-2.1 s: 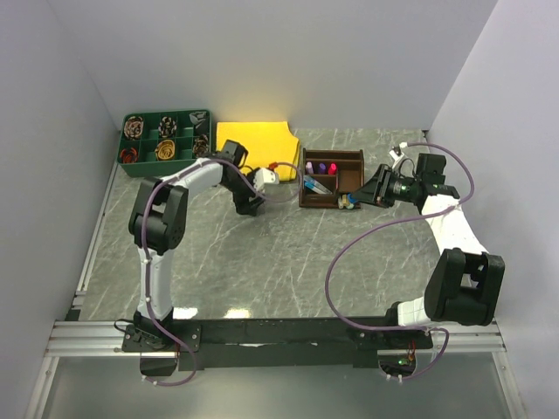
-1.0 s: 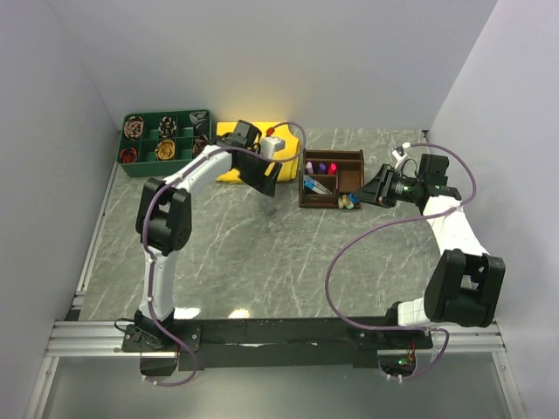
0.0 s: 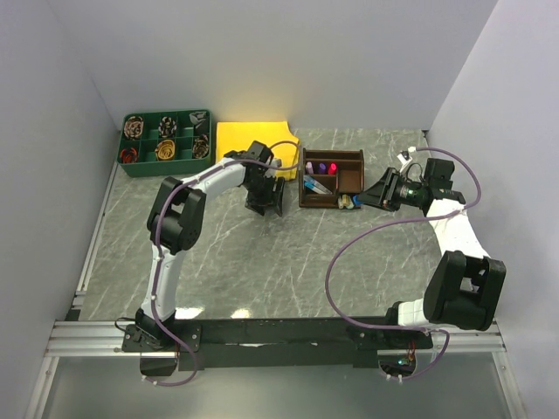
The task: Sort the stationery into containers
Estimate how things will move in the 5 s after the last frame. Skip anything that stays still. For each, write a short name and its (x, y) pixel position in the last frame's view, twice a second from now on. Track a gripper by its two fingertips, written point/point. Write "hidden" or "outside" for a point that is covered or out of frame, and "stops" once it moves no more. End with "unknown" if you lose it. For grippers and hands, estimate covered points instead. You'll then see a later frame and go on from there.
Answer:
blue cap: (356, 200) (356, 201) (358, 201) (358, 202) (357, 202) (357, 203) (357, 202) (358, 201) (358, 200) (356, 197) (338, 195)
robot's left gripper: (264, 214)/(282, 215) (265, 212)/(280, 211) (263, 211)/(275, 210) (239, 206)/(253, 205) (230, 208)/(244, 208) (224, 209)/(239, 209) (230, 207)/(247, 206) (235, 199)/(246, 198) (233, 201)/(242, 201) (231, 227)/(238, 229) (258, 206)/(258, 212)
robot's right gripper: (358, 198)/(362, 200) (357, 198)/(361, 201) (359, 198)/(363, 201) (358, 201)/(362, 203) (358, 200)/(362, 202) (358, 200)/(362, 203) (358, 198)/(362, 201) (358, 198)/(362, 201) (359, 197)/(362, 200) (357, 194)/(361, 197) (337, 202)/(341, 203)

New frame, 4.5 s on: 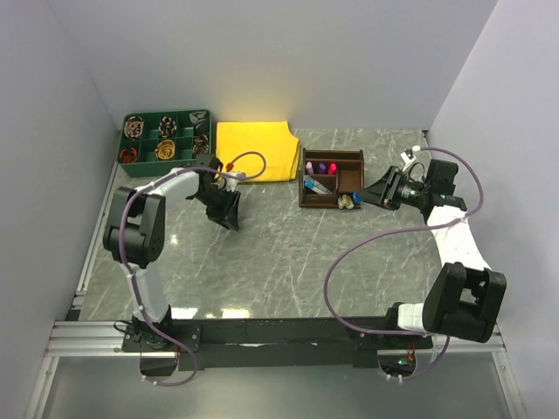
blue cap: (356, 197) (336, 195) (316, 193) (304, 199) (299, 204) (296, 206) (295, 207) (296, 210) (298, 210) (296, 207) (294, 205)
robot's left gripper: (231, 227)/(238, 229) (258, 206)/(258, 212) (276, 220)/(274, 226) (279, 220)/(277, 226) (279, 220)/(277, 227) (280, 220)/(278, 227) (279, 220)/(278, 227) (280, 218)/(279, 225) (288, 218)/(289, 224) (287, 213)/(289, 219) (283, 205)/(286, 212)
robot's right gripper: (357, 194)/(361, 197) (337, 202)/(341, 203) (318, 187)/(320, 189) (301, 195)/(302, 197) (295, 202)/(297, 204) (295, 203)/(297, 204) (293, 203)/(295, 205) (293, 208)/(295, 210) (295, 206)/(297, 209) (291, 202)/(294, 202) (292, 202)/(296, 201)

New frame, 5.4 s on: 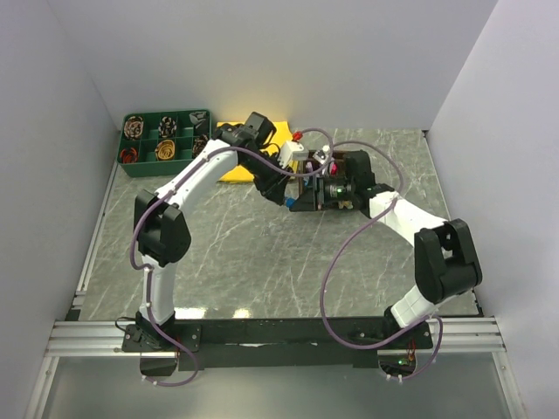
blue cap: (290, 203) (287, 218) (298, 210) (305, 213) (314, 214) (318, 213) (322, 211) (323, 212) (325, 213) (328, 214) (332, 214)
robot's left gripper: (280, 195)/(283, 202) (290, 177)/(290, 177) (243, 171)/(249, 186) (249, 179)/(240, 198) (259, 190)/(248, 205) (259, 198)/(249, 210) (261, 199)/(250, 212) (266, 198)/(255, 212) (273, 200)/(261, 213) (274, 206)/(263, 218) (271, 214)/(263, 223)
robot's right gripper: (289, 209)/(292, 209) (286, 225)/(288, 227) (296, 218)/(299, 219) (305, 220)/(309, 220) (313, 222)/(317, 222) (319, 218)/(322, 219) (321, 218)/(325, 219) (321, 218)/(325, 220) (324, 219)/(327, 220) (326, 220)/(330, 222) (331, 220)/(334, 222)

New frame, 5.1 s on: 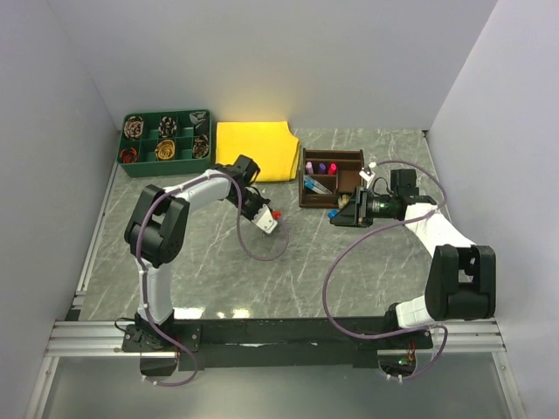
blue cap: (333, 214) (335, 218) (333, 224) (328, 231) (317, 234) (306, 232) (295, 227) (291, 232) (310, 231) (331, 228) (337, 227)
grey translucent tube: hidden hidden hidden (300, 242) (299, 240) (292, 236) (282, 233) (281, 232) (275, 234) (273, 235) hidden
robot's left gripper: (267, 219)/(267, 219) (271, 237)/(271, 237) (292, 244)/(291, 245) (290, 206)/(281, 219) (266, 218)/(267, 225) (269, 229)/(271, 233) (278, 232)/(281, 235) (276, 234)/(279, 239) (267, 200)/(261, 219) (276, 216)/(260, 230) (278, 224)/(265, 234)
robot's right gripper: (331, 221)/(335, 222) (332, 224)/(335, 226) (340, 231)/(345, 232) (341, 234)/(346, 234) (322, 236)/(328, 236) (304, 238)/(310, 237) (294, 236)/(300, 234) (290, 238)/(296, 236) (308, 238)/(314, 235) (337, 237)/(343, 236) (338, 234)/(345, 234)

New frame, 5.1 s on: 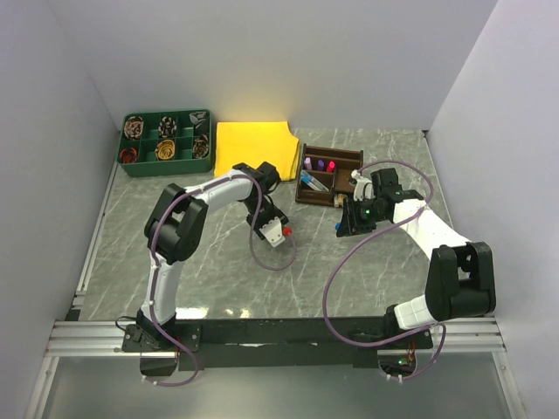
blue cap: (338, 227) (339, 227) (332, 230) (316, 242) hidden hidden hidden hidden hidden hidden hidden
robot's left gripper: (277, 226)/(266, 234) (277, 228)/(267, 236) (279, 239)/(273, 246) (275, 248)/(273, 253) (272, 247)/(272, 248) (273, 249)/(273, 248) (273, 248)/(274, 248) (274, 247)/(274, 247) (273, 248)/(274, 248) (275, 246)/(275, 246) (271, 249)/(272, 249)
robot's right gripper: (338, 234)/(345, 234) (340, 234)/(346, 234) (335, 238)/(340, 237) (318, 252)/(319, 245) (315, 249)/(314, 240) (301, 238)/(300, 229) (297, 241)/(295, 232) (293, 241)/(291, 233) (290, 242)/(287, 234) (288, 244)/(285, 235) (283, 250)/(282, 242)

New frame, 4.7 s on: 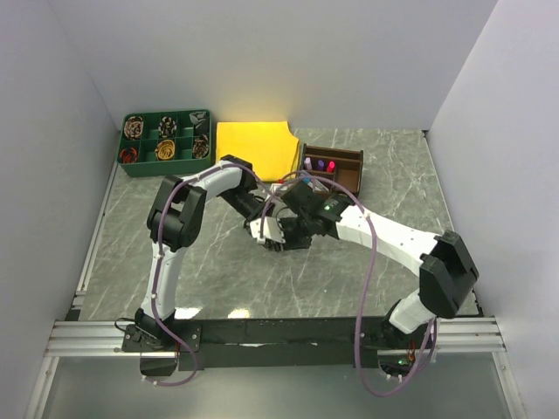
blue cap: hidden (272, 235) (272, 226) (269, 211) (266, 199) (260, 194) (255, 190) (255, 187) (254, 183) hidden hidden
grey translucent tube: hidden (265, 233) (265, 224) (262, 215) (258, 207) (254, 203) (251, 198) hidden hidden hidden hidden
robot's left gripper: (273, 249)/(274, 248) (267, 241)/(268, 240) (268, 226)/(268, 226) (267, 213)/(266, 212) (262, 210)/(261, 209) (259, 203)/(257, 203) (255, 201)/(254, 202) (256, 191)/(255, 194) (259, 195)/(259, 197) (260, 189)/(261, 192) (268, 200)/(269, 206)
robot's right gripper: (286, 248)/(283, 239) (277, 246)/(279, 239) (273, 234)/(277, 229) (265, 201)/(269, 199) (265, 200)/(269, 198) (261, 194)/(265, 193) (253, 190)/(256, 190) (254, 186)/(259, 185) (249, 182)/(251, 182) (250, 178)/(252, 177) (258, 191)/(262, 188)

